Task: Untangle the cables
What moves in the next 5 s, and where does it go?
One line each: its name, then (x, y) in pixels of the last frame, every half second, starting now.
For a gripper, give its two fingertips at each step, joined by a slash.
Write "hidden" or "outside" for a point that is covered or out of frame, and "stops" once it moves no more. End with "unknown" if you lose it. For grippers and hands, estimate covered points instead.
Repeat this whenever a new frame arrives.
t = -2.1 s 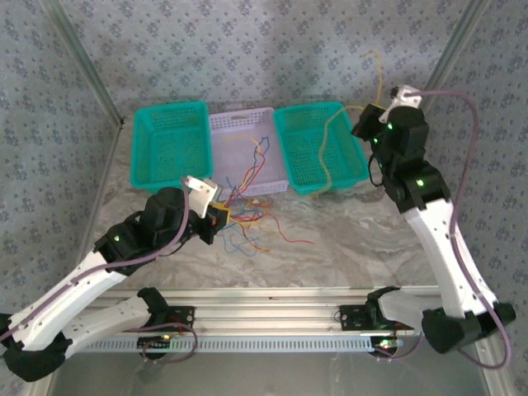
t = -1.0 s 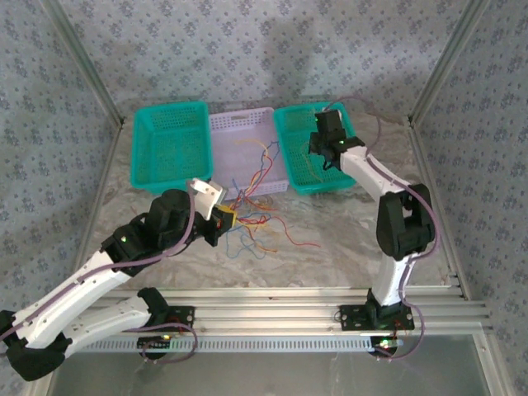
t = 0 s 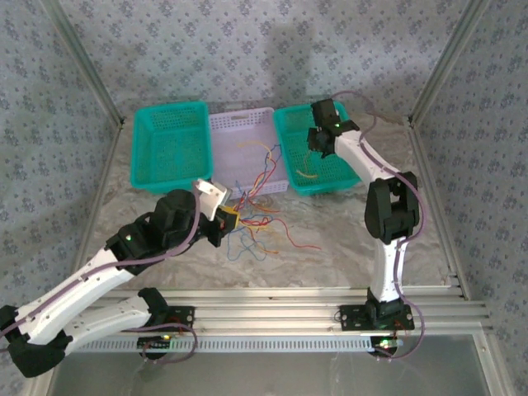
yellow cable: (257, 196) (258, 194) (260, 190) (262, 185) (261, 181) (265, 196) (269, 211) (271, 225) (268, 230) (266, 226) (267, 220)
red cable: (271, 221) (274, 219) (277, 214) (279, 209) (278, 205) (285, 215) (292, 224) (297, 234) (296, 243) (291, 238) (285, 231)
red cable: (257, 204) (258, 202) (262, 198) (264, 193) (264, 191) (268, 201) (272, 212) (275, 222) (273, 229) (270, 226) (267, 224)
red cable: (258, 190) (260, 188) (263, 183) (265, 177) (264, 175) (266, 186) (268, 196) (270, 206) (268, 210) (266, 204) (267, 196)
blue cable: (256, 195) (258, 192) (260, 188) (262, 183) (262, 180) (265, 192) (268, 205) (270, 216) (269, 221) (267, 218) (266, 214)
blue cable: (248, 235) (249, 233) (254, 230) (260, 226) (262, 224) (266, 231) (271, 238) (274, 246) (271, 254) (268, 249) (263, 245)
blue cable: (248, 211) (251, 209) (255, 205) (258, 200) (257, 196) (261, 207) (265, 217) (267, 227) (264, 233) (262, 230) (262, 227)
robot's left gripper: (238, 214)/(238, 214) (239, 214)/(239, 214) (242, 206)/(242, 206) (248, 202)/(248, 202) (249, 200)/(249, 200) (241, 200)/(246, 202) (231, 196)/(249, 203) (224, 196)/(247, 201) (241, 201)/(260, 204) (260, 204)/(261, 204) (258, 196)/(259, 196)
robot's right gripper: (317, 143)/(325, 144) (315, 135)/(333, 137) (286, 203)/(300, 197) (269, 221)/(282, 213) (274, 216)/(277, 214) (293, 207)/(293, 207) (288, 218)/(288, 218) (278, 239)/(279, 239) (274, 246)/(274, 246) (272, 247)/(273, 247) (282, 232)/(294, 217)

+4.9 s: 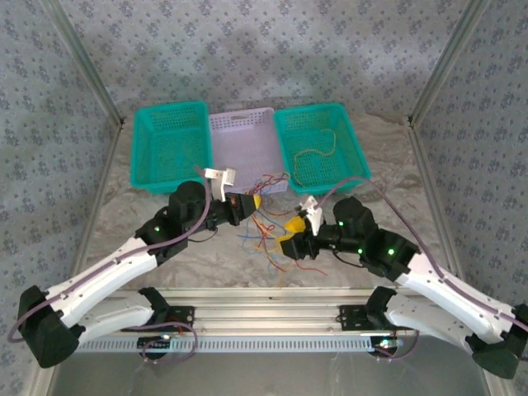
yellow cable: (314, 153) (314, 160) (315, 164) (316, 159) (329, 138) (333, 141) (333, 150) stops
yellow cable: (266, 220) (269, 218) (270, 218) (275, 212) (286, 194) (292, 184) (297, 177) (268, 200) (266, 214) (268, 212) (276, 209)
red cable: (284, 231) (287, 231) (290, 233) (294, 225) (304, 208) (313, 202) (322, 199) (293, 225) (282, 236) (279, 238) (284, 240)
red cable: (266, 224) (268, 224) (269, 226) (274, 220) (285, 203) (290, 196) (293, 193) (264, 216) (261, 227) (262, 225) (269, 222)
red cable: (266, 196) (270, 196) (274, 198) (278, 192) (286, 181) (291, 174) (295, 169) (268, 190) (265, 202) (266, 202) (270, 207)
blue cable: (266, 214) (268, 214) (270, 216) (275, 209) (284, 193) (291, 183) (296, 175) (268, 203) (265, 214) (266, 213) (272, 210)
blue cable: (263, 245) (264, 246) (266, 247) (270, 242) (280, 224) (287, 217) (293, 214) (263, 239) (257, 246) (253, 245) (262, 241)
blue cable: (262, 227) (265, 226) (268, 228) (274, 222) (283, 206) (287, 199) (290, 195) (264, 219) (259, 228) (260, 226) (271, 226)
teal plastic basket: (321, 149) (320, 154) (321, 159) (322, 155) (333, 143) (337, 144) (337, 148) stops
robot's left gripper: (258, 198)/(259, 198) (259, 195)/(260, 196) (262, 202)/(263, 202) (267, 197)/(268, 197) (278, 179)/(278, 180) (284, 167)/(285, 167) (287, 169)/(287, 169) (254, 199)/(254, 199) (258, 204)/(259, 205) (256, 203)/(257, 203) (238, 197)/(246, 200)
robot's right gripper: (277, 240)/(285, 227) (289, 204)/(305, 196) (302, 193)/(322, 195) (313, 185)/(332, 194) (311, 181)/(329, 191) (317, 187)/(336, 196) (328, 170)/(349, 179) (301, 186)/(318, 183) (268, 221)/(276, 210) (259, 224)/(259, 224) (281, 210)/(281, 210)

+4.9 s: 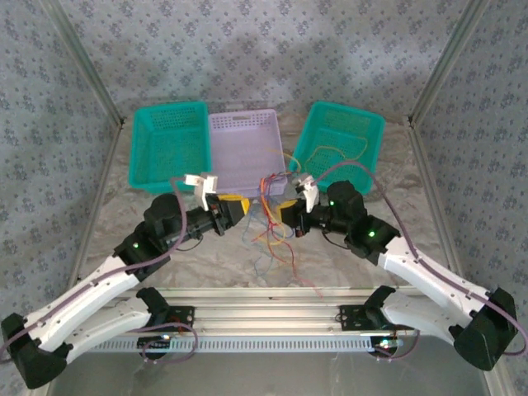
yellow cable: (276, 206) (272, 221) (271, 222) (271, 221) (268, 221) (268, 222) (269, 217) (262, 206) (261, 201) (263, 198) (280, 194)
red cable: (284, 239) (285, 243) (285, 246) (284, 245) (283, 245) (273, 237) (260, 226) (266, 224) (264, 223) (264, 222) (278, 222)
red cable: (269, 221) (267, 228) (266, 229) (266, 229) (262, 228) (256, 224) (254, 214) (264, 205) (264, 202) (266, 200) (271, 200)
red cable: (271, 205) (267, 213) (266, 214) (266, 213) (262, 212) (261, 208) (265, 201) (274, 200) stops
blue cable: (272, 209) (273, 217) (272, 218) (271, 217) (269, 216) (267, 214) (260, 211) (244, 213) (246, 207) (250, 204) (246, 205)
blue cable: (261, 240) (266, 244) (265, 245) (264, 245) (260, 244) (252, 240) (244, 234) (240, 236) (236, 232) (239, 229) (247, 233)
blue cable: (270, 224) (274, 231) (273, 232) (272, 231) (269, 231) (271, 225) (273, 213) (265, 204) (260, 203) (262, 202) (264, 207)
robot's left gripper: (243, 199)/(248, 201) (243, 206)/(255, 210) (255, 212)/(262, 216) (257, 212)/(262, 215) (259, 213)/(260, 213) (245, 214)/(245, 214) (229, 215)/(229, 215) (206, 214)/(206, 214) (214, 207)/(214, 207) (219, 201)/(220, 201) (209, 202)/(209, 202)
robot's right gripper: (276, 210)/(276, 210) (278, 219)/(278, 219) (275, 219)/(275, 219) (274, 219)/(274, 218) (271, 218)/(271, 218) (285, 209)/(286, 209) (316, 198)/(316, 198) (341, 196)/(341, 196) (299, 199)/(309, 198) (266, 213)/(274, 210) (299, 197)/(299, 197)

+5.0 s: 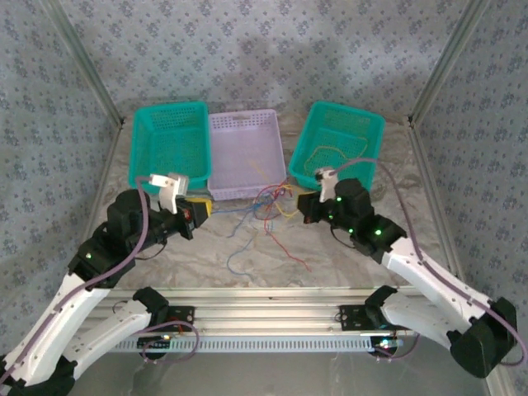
yellow cable: (280, 194) (318, 196) (349, 200) (355, 216) (362, 226) (359, 230) (353, 233) (336, 233) (319, 233) stops
red cable: (278, 222) (302, 222) (322, 222) (324, 223) (325, 221) stops
red cable: (271, 200) (278, 207) (287, 215) (303, 231) (327, 236) (332, 237) (334, 240) (314, 247) (294, 254) (294, 257) (297, 260)
red cable: (275, 196) (300, 208) (321, 219) (325, 224) (334, 224) (337, 226) (339, 228) (341, 226) (342, 223) (336, 221) (331, 218)
blue cable: (246, 205) (265, 203) (277, 200) (262, 197) (246, 192) (243, 183) (240, 176) (245, 176) (249, 176) (250, 181) (249, 187)
blue cable: (247, 233) (257, 240) (271, 248) (298, 261) (321, 256) (317, 258) (312, 260) (308, 260) (304, 261) (303, 265) (305, 268)
blue cable: (264, 207) (318, 198) (359, 195) (346, 216) (353, 229) (352, 235) (351, 241) (348, 247) (345, 254) stops
robot's left gripper: (209, 202)/(209, 202) (195, 197)/(195, 197) (190, 189)/(191, 189) (159, 173)/(159, 173) (128, 163)/(128, 163) (91, 146)/(91, 146) (101, 124)/(101, 124) (137, 127)/(137, 127) (146, 128)/(146, 128) (142, 135)/(142, 135) (125, 142)/(125, 142)
robot's right gripper: (298, 197)/(298, 197) (335, 201)/(335, 201) (359, 205)/(359, 205) (369, 208)/(369, 208) (386, 214)/(386, 214) (389, 222)/(389, 222) (384, 214)/(384, 215) (349, 196)/(364, 204) (299, 210)/(319, 211) (308, 196)/(322, 198) (330, 198)/(330, 198)

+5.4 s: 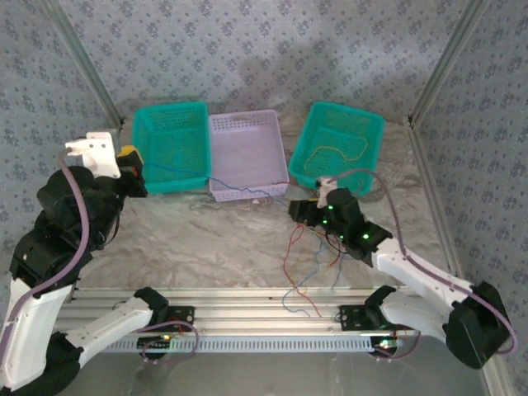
yellow cable: (316, 236) (304, 235) (299, 236) (294, 229) (294, 230) (299, 229) (292, 214) (269, 210) (257, 199) (256, 227) (256, 235)
red cable: (297, 261) (296, 263) (298, 269) (283, 251) (290, 247) (294, 246) (283, 240) (267, 239) (253, 231) (219, 247) (211, 250)
red cable: (329, 216) (324, 205) (311, 202) (289, 202) (282, 205) (285, 204) (285, 193) (276, 192) (269, 185) (271, 190) (271, 194)
blue cable: (247, 191) (251, 197) (267, 191) (288, 136) (291, 119) (289, 118) (302, 115) (342, 111) (374, 113) (403, 112) (331, 99)
blue cable: (306, 270) (307, 268) (304, 267) (294, 258) (291, 256) (290, 256) (291, 255) (291, 254) (287, 250) (282, 247) (281, 247)
blue cable: (338, 253) (343, 256) (333, 253) (306, 235) (291, 236) (289, 237) (290, 230) (275, 225) (253, 216) (215, 222) (209, 223)
robot's left gripper: (134, 148)/(134, 148) (149, 148)/(149, 148) (145, 155)/(154, 155) (200, 180)/(219, 185) (254, 208)/(270, 218) (267, 210)/(285, 221) (279, 212)/(279, 212) (265, 208)/(265, 208) (248, 203)/(248, 203) (208, 223)/(208, 223) (209, 221)/(209, 221)
robot's right gripper: (292, 202)/(309, 201) (240, 202)/(257, 187) (254, 181)/(255, 180) (276, 136)/(277, 136) (276, 127)/(276, 127) (271, 127)/(272, 127) (274, 124)/(275, 124) (330, 103)/(330, 103) (365, 106)/(366, 106) (419, 95)/(419, 96) (312, 82)/(312, 82)

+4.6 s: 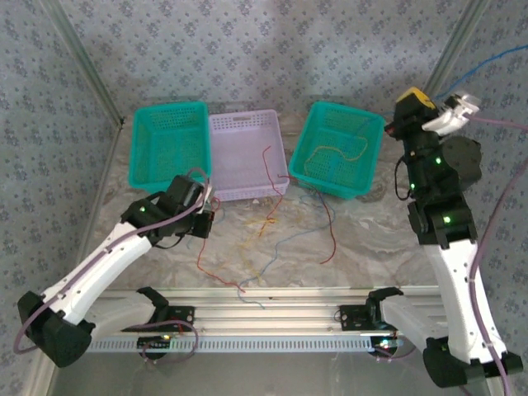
red cable: (211, 252) (211, 250) (209, 248) (208, 247) (208, 246) (207, 245) (207, 245) (207, 245) (206, 244) (206, 244) (206, 240)
blue cable: (408, 111) (313, 98) (261, 98) (244, 108) (240, 120) (238, 126) (237, 128) (236, 130) (236, 134) stops
robot's left gripper: (208, 222)/(208, 222) (208, 220)/(208, 220) (204, 218)/(204, 218) (201, 217)/(201, 217) stops
robot's right gripper: (409, 90)/(410, 90) (299, 79)/(300, 79) (259, 82)/(259, 82) (248, 105)/(248, 105) (246, 126)/(246, 126) (249, 136)/(250, 136) (249, 136)/(249, 136) (247, 143)/(257, 141) (251, 128)/(264, 126) (239, 123)/(255, 119) (242, 133)/(256, 132)

